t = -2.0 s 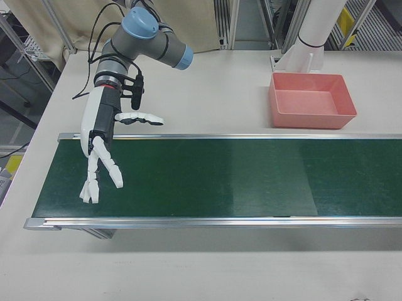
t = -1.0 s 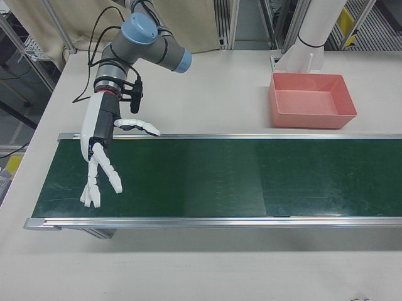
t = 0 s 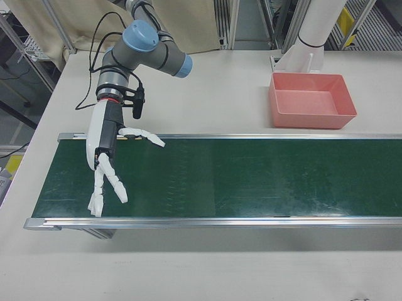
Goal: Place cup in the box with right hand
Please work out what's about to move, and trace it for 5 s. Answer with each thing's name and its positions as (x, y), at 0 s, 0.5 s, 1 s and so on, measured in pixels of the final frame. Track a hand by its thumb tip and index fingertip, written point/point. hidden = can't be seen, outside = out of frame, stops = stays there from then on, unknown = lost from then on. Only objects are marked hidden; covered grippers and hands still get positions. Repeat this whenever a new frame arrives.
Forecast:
blue plastic cup: hidden hidden hidden hidden hidden hidden hidden (401, 176) (397, 172) (384, 168) (362, 168)
five-fingered robot hand: (164, 145)/(125, 202) (177, 151)/(147, 203) (194, 150)/(170, 203) (213, 143)/(195, 202) (232, 137)/(219, 201) (237, 135)/(225, 201) stops

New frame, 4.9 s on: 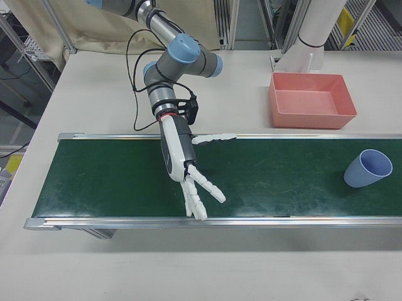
blue plastic cup: (368, 168) (345, 168) (322, 168) (297, 168) (271, 168) (254, 165) (246, 161) (237, 158) (249, 142) (282, 114) (314, 87)
five-fingered robot hand: (236, 135)/(224, 201) (239, 136)/(229, 200) (242, 137)/(234, 199) (244, 139)/(236, 199) (246, 141)/(238, 199) (247, 143)/(242, 194) (247, 146)/(247, 184) (247, 148)/(251, 175) (262, 134)/(271, 155) (292, 105)/(307, 126) (322, 75)/(342, 97)

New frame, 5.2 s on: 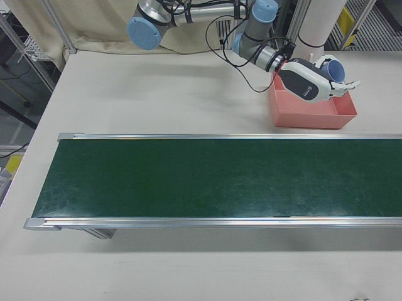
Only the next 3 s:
blue plastic cup: (330, 73) (328, 72) (327, 81) (326, 93) (326, 101) (326, 98) (327, 95)
five-fingered robot hand: (337, 60)/(360, 83) (334, 58)/(359, 85) (335, 50)/(361, 85) (337, 41)/(364, 84) (330, 40)/(354, 90) (296, 64)/(305, 121) (262, 87)/(255, 151)

